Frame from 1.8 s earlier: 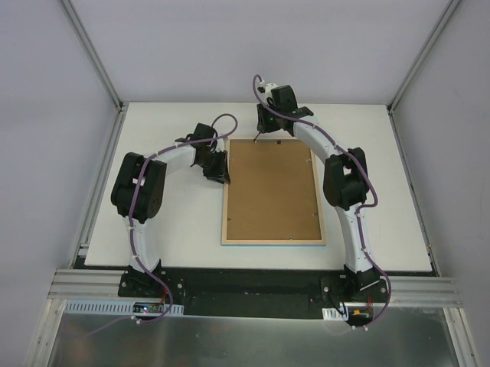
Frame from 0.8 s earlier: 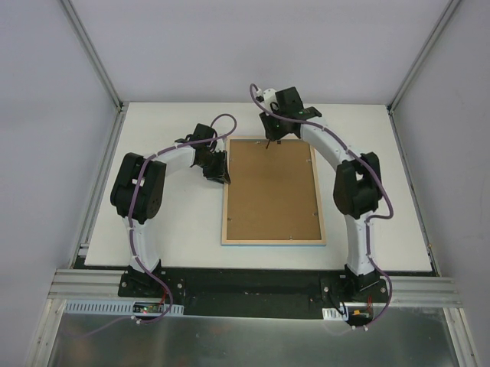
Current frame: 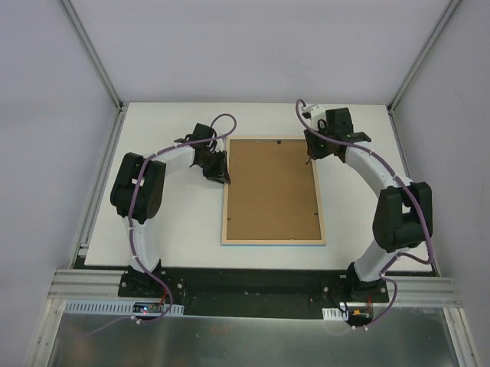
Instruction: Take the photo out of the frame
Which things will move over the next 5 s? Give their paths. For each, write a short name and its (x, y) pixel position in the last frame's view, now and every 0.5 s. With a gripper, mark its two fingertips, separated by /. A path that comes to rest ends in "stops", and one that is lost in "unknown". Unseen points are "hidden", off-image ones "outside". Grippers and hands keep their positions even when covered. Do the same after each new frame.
thin black screwdriver: (313, 155) (313, 153) (313, 151) (314, 152) (314, 152) (313, 152) (312, 151) (311, 151) (315, 162) (320, 196) (321, 212)
robot's right gripper: (309, 152)/(313, 150) (310, 149)/(314, 147) (310, 149)/(315, 147) (310, 151)/(314, 148) (309, 152)/(313, 150) (310, 151)/(314, 148) (307, 147)/(311, 145) (306, 147)/(310, 144) (311, 156)/(315, 154) (314, 195)/(317, 191) (314, 211)/(317, 207)

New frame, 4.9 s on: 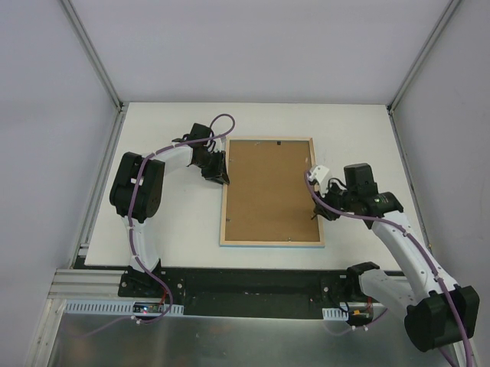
thin black screwdriver: (321, 212) (321, 212) (322, 211) (322, 210) (321, 208) (321, 205) (314, 192) (294, 179) (287, 175) stops
robot's left gripper: (226, 182)/(229, 182) (226, 183)/(229, 182) (226, 183)/(229, 182) (226, 182)/(229, 182) (226, 182)/(229, 182) (226, 182)/(229, 182) (220, 178)/(232, 179) (236, 159)/(246, 166) (266, 181)/(267, 192) (273, 192)/(273, 193) (272, 195)/(272, 195)
robot's right gripper: (314, 210)/(317, 206) (315, 212)/(317, 208) (317, 210)/(319, 206) (316, 208)/(318, 204) (313, 205)/(316, 200) (315, 202)/(318, 198) (310, 188)/(313, 183) (289, 176)/(291, 173) (282, 168)/(283, 166) (281, 171)/(282, 169) (282, 178)/(283, 174)

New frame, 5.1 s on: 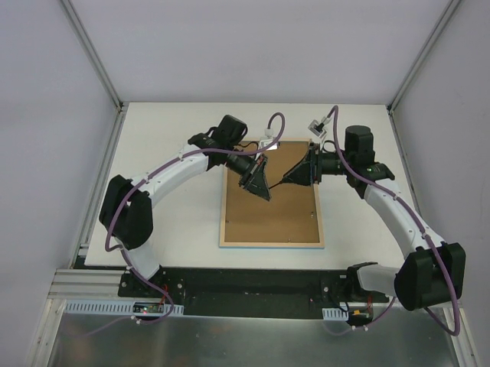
thin black screwdriver: (286, 180) (284, 176) (283, 166) (276, 155) (262, 143) (253, 145) (248, 145) (246, 145) (245, 146) stops
robot's left gripper: (273, 197)/(273, 197) (272, 198)/(272, 199) (242, 163)/(250, 173) (213, 164)/(229, 165) (216, 147)/(232, 146) (217, 149)/(232, 148) (223, 149)/(234, 148) (226, 149)/(230, 149) stops
robot's right gripper: (282, 179)/(283, 176) (281, 182)/(282, 180) (283, 176)/(285, 174) (275, 151)/(278, 149) (259, 141)/(263, 140) (251, 145)/(255, 145) (246, 144)/(249, 144) (244, 146)/(248, 146) (242, 145)/(246, 145) stops

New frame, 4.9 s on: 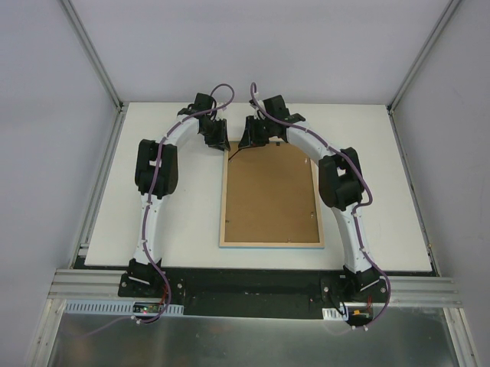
thin black screwdriver: (242, 148) (242, 148) (242, 148) (242, 149) (242, 151) (243, 152) (242, 156) (246, 162) (256, 170) (253, 186) (250, 194)
robot's left gripper: (226, 149)/(230, 149) (226, 149)/(229, 149) (226, 149)/(229, 149) (226, 149)/(229, 149) (225, 149)/(229, 149) (225, 149)/(229, 149) (225, 149)/(229, 149) (225, 149)/(229, 148) (219, 152)/(231, 152) (213, 174)/(224, 174) (219, 176)/(229, 177)
robot's right gripper: (240, 147)/(243, 147) (240, 148)/(243, 148) (240, 149)/(243, 148) (240, 150)/(243, 150) (241, 153)/(244, 152) (240, 154)/(244, 153) (241, 159)/(244, 158) (241, 158)/(243, 156) (255, 167)/(257, 165) (252, 195)/(254, 191) (247, 200)/(248, 196)

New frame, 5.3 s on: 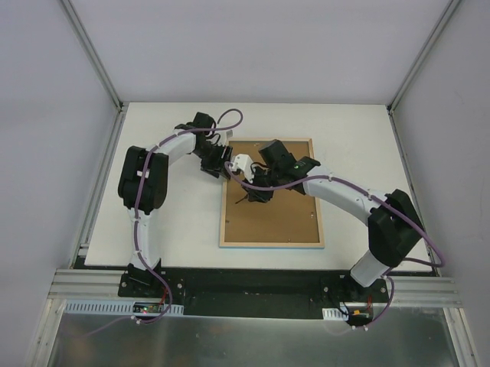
thin black screwdriver: (251, 195) (248, 194) (246, 193) (247, 191) (244, 194) (241, 203) (241, 209) stops
robot's right gripper: (249, 199)/(250, 195) (245, 197)/(246, 192) (244, 198)/(246, 193) (246, 194)/(248, 189) (243, 195)/(245, 190) (239, 208)/(240, 203) (239, 213)/(240, 209) stops

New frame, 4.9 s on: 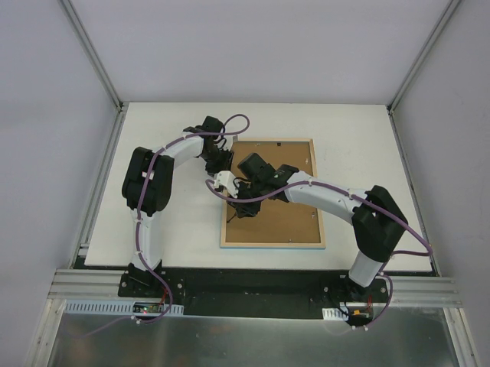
wooden picture frame: (272, 193) (272, 193) (271, 193) (271, 193) (271, 193) (270, 192) (261, 186) (255, 181) (257, 183) (262, 187) (266, 190)
thin black screwdriver: (240, 212) (239, 212) (238, 210) (242, 202) (262, 188) (293, 178) (307, 195) (308, 196) (308, 194) stops
robot's left gripper: (225, 181)/(230, 182) (226, 181)/(230, 182) (226, 179)/(230, 180) (227, 179)/(230, 180) (226, 179)/(230, 180) (224, 178)/(228, 179) (219, 159)/(222, 160) (211, 145)/(223, 151) (200, 176)/(213, 182) (208, 177)/(210, 177) (230, 167)/(231, 168)
robot's right gripper: (239, 215)/(240, 211) (239, 215)/(239, 210) (238, 212)/(239, 208) (242, 202)/(243, 198) (250, 196)/(251, 192) (293, 181)/(295, 177) (308, 203)/(310, 199) (305, 199)/(308, 195) (307, 198)/(310, 193) stops

